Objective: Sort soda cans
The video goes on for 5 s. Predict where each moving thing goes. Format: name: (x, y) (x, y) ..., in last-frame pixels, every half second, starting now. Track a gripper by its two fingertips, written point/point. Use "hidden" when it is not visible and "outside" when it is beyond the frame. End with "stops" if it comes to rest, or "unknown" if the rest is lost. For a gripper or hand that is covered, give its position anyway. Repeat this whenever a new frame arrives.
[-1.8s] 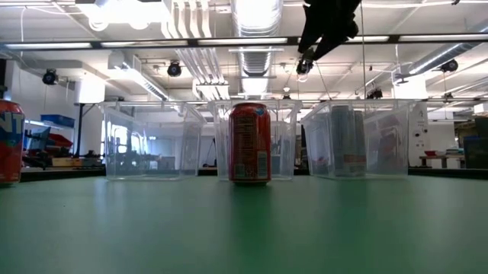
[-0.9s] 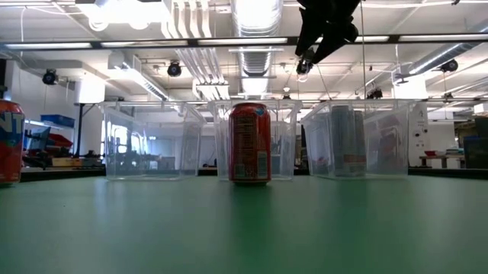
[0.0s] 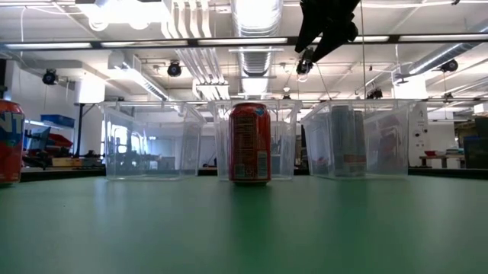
tall white Celsius can: hidden hidden (4, 30) (162, 54) (215, 72) (233, 87) (237, 101) (238, 116) (238, 125) stops
left gripper: outside outside outside (192, 18)/(194, 44) (207, 29)/(209, 52) (226, 42)/(229, 63) (231, 57)/(233, 74) (233, 73)/(233, 86) (217, 72)/(217, 86) (174, 47)/(176, 70) (132, 48)/(136, 76)
right gripper: (296, 52)/(311, 62) (296, 52)/(310, 62) (313, 55)/(321, 61) (351, 48)/(354, 51) (362, 52)/(365, 53) (365, 58)/(369, 60) (357, 67)/(361, 70) (346, 78)/(351, 80) (322, 67)/(325, 75) (277, 25)/(276, 47) (235, 19)/(241, 43)

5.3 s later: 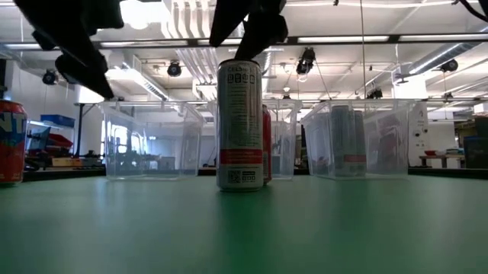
tall white Celsius can: (240, 125) (240, 125) (233, 97) (272, 42) (323, 22) (356, 34) (370, 69) (374, 118) (374, 140) stops
left gripper: (106, 72)/(113, 97) (120, 72)/(127, 101) (143, 42)/(146, 77) (154, 13)/(156, 36) (160, 0)/(161, 8) (161, 0)/(163, 0) (166, 0)/(168, 0) (166, 0)/(168, 0) (165, 0)/(167, 0) (156, 0)/(158, 0) (136, 5)/(140, 8)
right gripper: (213, 46)/(233, 64) (230, 86)/(253, 93) (222, 54)/(244, 64) (273, 13)/(285, 19) (326, 1)/(333, 2) (355, 9)/(364, 11) (361, 48)/(378, 47) (363, 97)/(380, 96) (359, 111)/(377, 112) (337, 61)/(355, 68) (293, 36)/(313, 55)

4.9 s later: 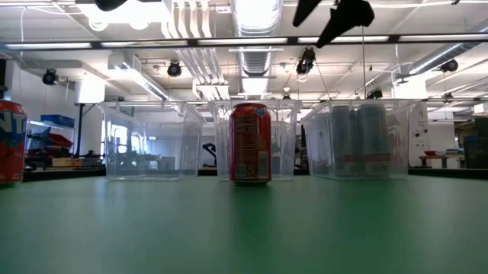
red soda can: (250, 143) (249, 143) (248, 143) (243, 143) (234, 143) (226, 143) (205, 142) (190, 142) stops
left gripper: (137, 0)/(141, 0) (132, 25)/(138, 38) (128, 50)/(134, 75) (160, 96)/(160, 119) (216, 155)/(205, 166) (220, 150)/(208, 159) (206, 124)/(194, 135) (194, 118)/(181, 129) (200, 126)/(189, 130) (202, 129)/(191, 131) (202, 131)/(192, 132)
right gripper: (295, 26)/(318, 46) (284, 77)/(295, 89) (272, 129)/(273, 132) (266, 151)/(262, 147) (263, 153)/(258, 142) (253, 154)/(249, 142) (230, 150)/(230, 140) (205, 140)/(215, 139) (199, 138)/(214, 140) stops

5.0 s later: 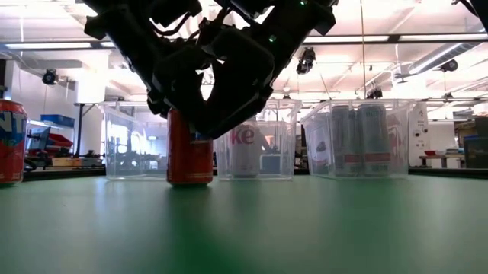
red soda can: (190, 142) (185, 103) (179, 109) (172, 116) (167, 126) (166, 140) (169, 134) (175, 137) (179, 150) stops
left gripper: (202, 131)/(192, 132) (206, 85)/(184, 92) (189, 95)/(179, 101) (173, 106)/(174, 110) (167, 119)/(167, 119) (177, 135)/(157, 130) (181, 131)/(158, 126) (186, 132)/(167, 129) (191, 141)/(170, 138) (187, 134)/(169, 131) (179, 107)/(165, 111)
right gripper: (197, 136)/(213, 139) (233, 52)/(240, 72) (259, 32)/(263, 56) (286, 12)/(285, 40) (301, 0)/(299, 30) stops

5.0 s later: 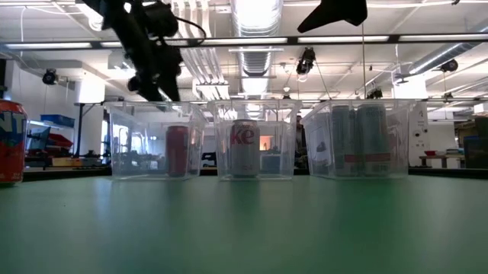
left gripper: (179, 107)/(165, 111) (143, 111)/(140, 113) (133, 115)/(122, 115) (131, 96)/(122, 101) (121, 17)/(126, 42) (57, 3)/(70, 37) (17, 15)/(41, 47) (19, 72)/(44, 89) (0, 94)/(31, 102) (0, 103)/(25, 111) (0, 107)/(23, 114)
right gripper: (300, 0)/(297, 30) (300, 0)/(297, 30) (300, 0)/(297, 30) (295, 0)/(293, 26) (272, 0)/(274, 16) (256, 0)/(262, 36) (250, 0)/(259, 33) (239, 15)/(256, 44) (246, 38)/(264, 61) (250, 47)/(269, 68) (251, 44)/(270, 67)

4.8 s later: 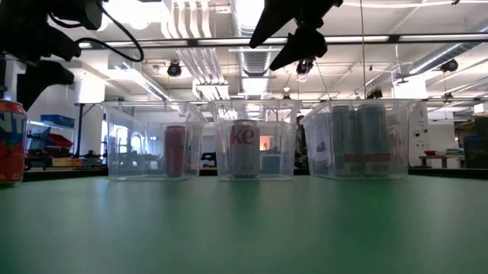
orange Fanta can: (3, 142) (3, 142) (5, 142) (2, 142) (1, 143) (2, 143) (34, 111) (136, 37) (152, 70) (154, 96) (142, 109)
left gripper: (0, 104)/(24, 112) (0, 110)/(22, 118) (0, 113)/(25, 120) (0, 120)/(18, 128) (0, 122)/(14, 129) (0, 119)/(14, 126) (9, 93)/(32, 94) (122, 32)/(133, 28) (142, 63)/(147, 64) (146, 88)/(150, 90) (133, 100)/(141, 101)
right gripper: (251, 47)/(270, 69) (251, 38)/(270, 64) (252, 34)/(271, 62) (258, 38)/(274, 66) (260, 40)/(277, 68) (262, 40)/(279, 68) (271, 40)/(287, 69) (262, 46)/(281, 68) (267, 44)/(285, 68) stops

